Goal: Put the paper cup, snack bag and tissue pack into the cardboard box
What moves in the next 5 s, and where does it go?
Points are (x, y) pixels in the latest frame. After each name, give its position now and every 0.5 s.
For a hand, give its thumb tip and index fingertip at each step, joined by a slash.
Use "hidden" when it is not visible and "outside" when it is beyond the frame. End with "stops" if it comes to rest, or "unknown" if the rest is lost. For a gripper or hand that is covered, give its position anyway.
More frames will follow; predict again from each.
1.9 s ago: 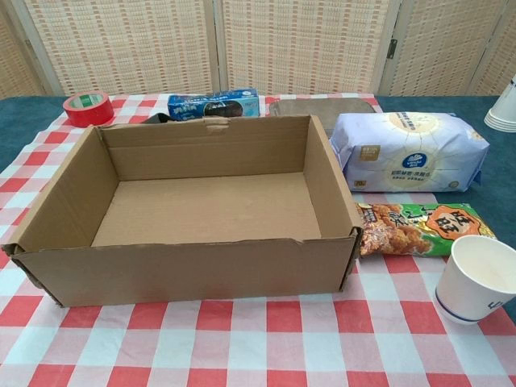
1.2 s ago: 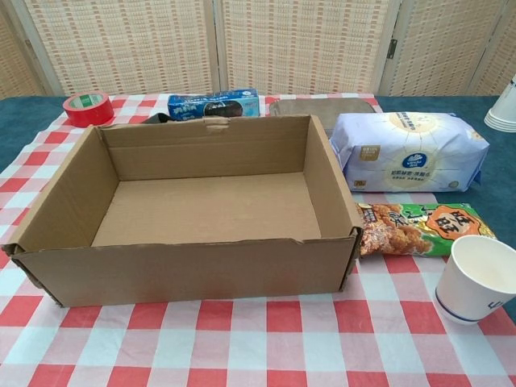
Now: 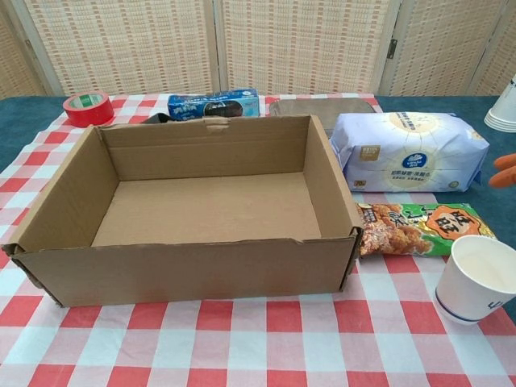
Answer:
white paper cup: (477, 279) (477, 279) (477, 279) (476, 277) (478, 266) (483, 211) (395, 92) (271, 117) (202, 210) (176, 239) (176, 227)
five-fingered robot hand: (514, 270)/(490, 182) (514, 298)/(438, 202) (493, 315)/(421, 221) (477, 310)/(425, 244) (474, 298)/(440, 242) (477, 243)/(454, 193) (388, 126)/(366, 75) (273, 124)/(233, 55) (271, 138)/(213, 37) (404, 143)/(343, 45) (481, 229)/(428, 147)

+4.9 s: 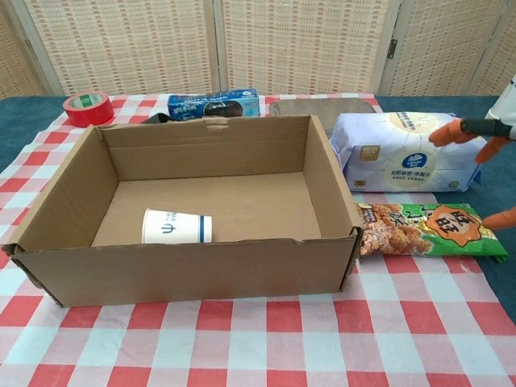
white paper cup: (176, 230) (179, 216) (178, 221) (176, 228) (176, 234) (176, 233) (176, 228) (178, 221) (179, 216) (180, 206) (182, 196)
green and orange snack bag: (428, 231) (428, 231) (428, 231) (430, 233) (435, 232) (441, 219) (431, 153) (335, 51) (227, 141) (209, 218) (209, 230)
five-fingered robot hand: (485, 223)/(431, 140) (468, 249)/(416, 175) (456, 254)/(408, 186) (446, 258)/(408, 205) (437, 253)/(429, 220) (432, 230)/(444, 208) (419, 161)/(439, 137) (319, 57)/(337, 31) (232, 124)/(214, 77) (262, 121)/(216, 37) (385, 104)/(341, 26)

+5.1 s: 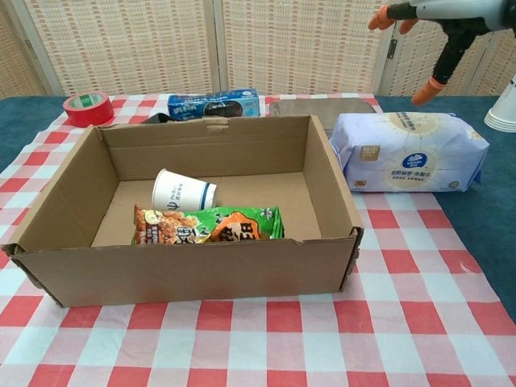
white paper cup: (183, 193) (186, 188) (184, 193) (181, 198) (182, 197) (184, 192) (183, 194) (183, 196) (188, 185) (190, 181) (186, 187)
lavender tissue pack: (410, 152) (410, 152) (410, 152) (408, 148) (408, 128) (368, 59) (267, 25) (191, 92) (224, 167) (240, 198) (242, 198)
five-fingered robot hand: (414, 102)/(371, 27) (450, 139)/(410, 74) (431, 161)/(393, 101) (414, 164)/(383, 109) (406, 138)/(385, 87) (368, 62)/(345, 36) (274, 27)/(253, 0) (205, 95)/(194, 7) (249, 111)/(200, 11) (425, 123)/(370, 18) outside

